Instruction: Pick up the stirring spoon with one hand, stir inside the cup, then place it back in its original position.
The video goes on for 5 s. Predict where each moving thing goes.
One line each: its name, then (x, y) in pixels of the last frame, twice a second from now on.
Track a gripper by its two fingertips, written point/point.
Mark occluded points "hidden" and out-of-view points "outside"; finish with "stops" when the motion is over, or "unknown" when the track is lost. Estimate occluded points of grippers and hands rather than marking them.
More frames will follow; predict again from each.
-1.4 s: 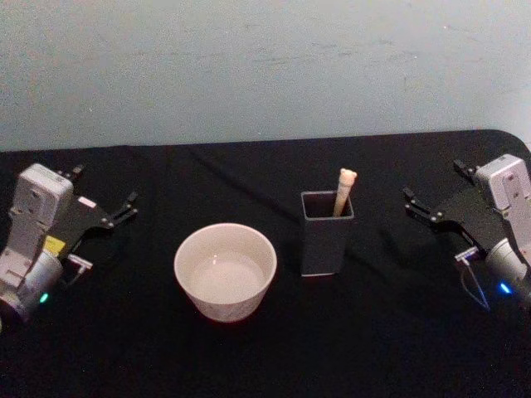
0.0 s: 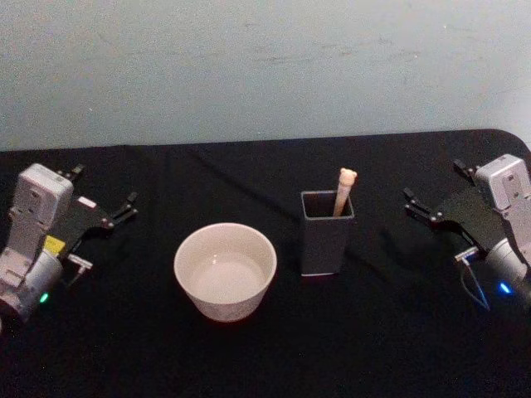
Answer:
metal spoon with beige bear handle: (336, 216) (336, 216) (336, 216) (336, 216) (336, 216) (336, 216) (336, 216) (335, 216) (334, 217) (332, 203) (339, 157)
robot's right gripper: (410, 192)/(458, 166) (410, 192)/(458, 166) (403, 187)/(450, 161) (372, 192)/(410, 164) (338, 202)/(367, 170) (320, 199)/(349, 167) (321, 198)/(349, 167) (327, 190)/(342, 173) (333, 186)/(340, 179) (333, 171)/(340, 164) (347, 116)/(355, 108)

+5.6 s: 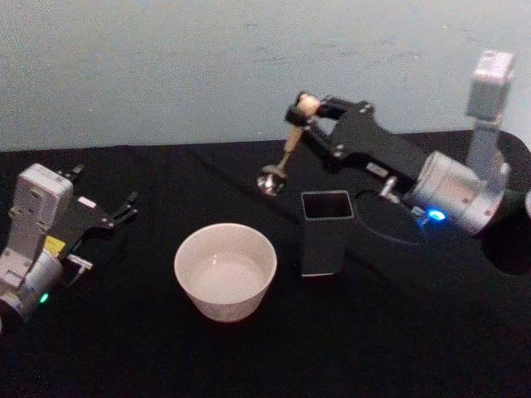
metal spoon with beige bear handle: (288, 147) (247, 196) (230, 228) (225, 234) (242, 235) (233, 243) (221, 250) (232, 251) (243, 253) (241, 259) (223, 246)
robot's right gripper: (293, 110)/(300, 101) (243, 168)/(249, 157) (221, 204)/(227, 193) (214, 212)/(219, 201) (235, 208)/(240, 197) (227, 240)/(232, 228) (212, 219)/(218, 208) (233, 200)/(239, 190) (244, 210)/(249, 200) (231, 244)/(236, 232) (215, 218)/(221, 207)

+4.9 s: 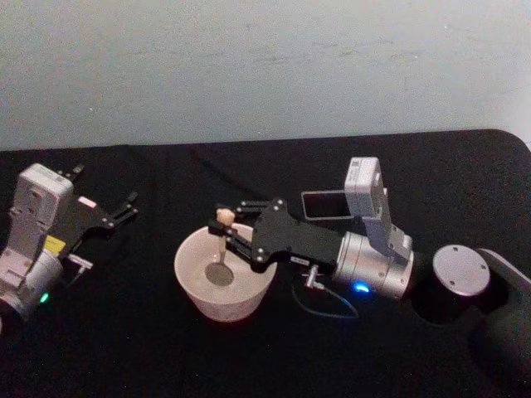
metal spoon with beige bear handle: (222, 248) (235, 237) (247, 241) (245, 255) (218, 258) (228, 251) (243, 242) (245, 251) (225, 252) (228, 238) (236, 223)
robot's right gripper: (214, 221)/(219, 210) (229, 207)/(235, 197) (241, 211)/(247, 200) (239, 239)/(244, 228) (208, 238)/(213, 226) (220, 205)/(226, 195) (233, 206)/(239, 196) (241, 228)/(247, 217) (210, 234)/(215, 222) (220, 208)/(226, 197) (226, 207)/(232, 197)

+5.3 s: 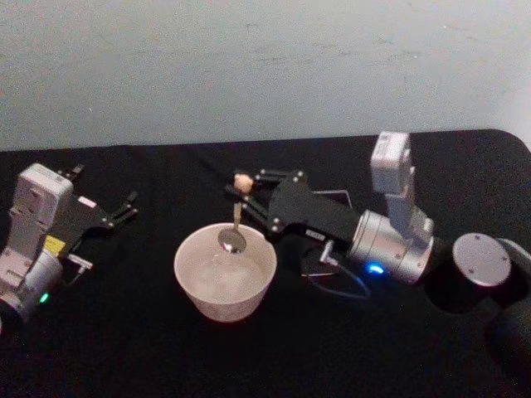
metal spoon with beige bear handle: (237, 215) (274, 196) (311, 176) (340, 164) (335, 180) (334, 199) (332, 212) stops
robot's right gripper: (231, 188)/(237, 177) (269, 128)/(276, 115) (332, 109)/(339, 97) (343, 133)/(350, 122) (335, 146)/(343, 136) (331, 167)/(339, 159) (329, 183)/(337, 177) (329, 187)/(337, 180) (321, 190)/(341, 174) (315, 197)/(349, 168) (343, 132)/(385, 107)

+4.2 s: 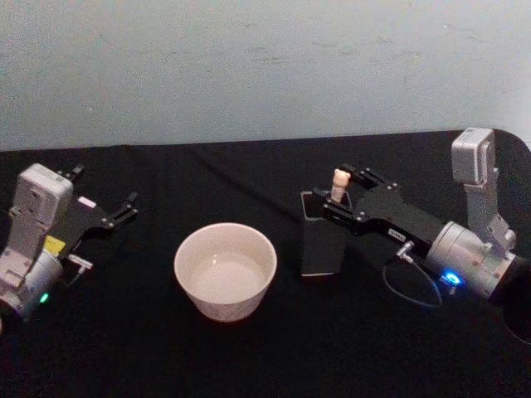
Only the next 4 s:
robot's right gripper: (318, 193)/(344, 171) (316, 190)/(352, 161) (374, 116)/(422, 98) (373, 182)/(418, 167) stops

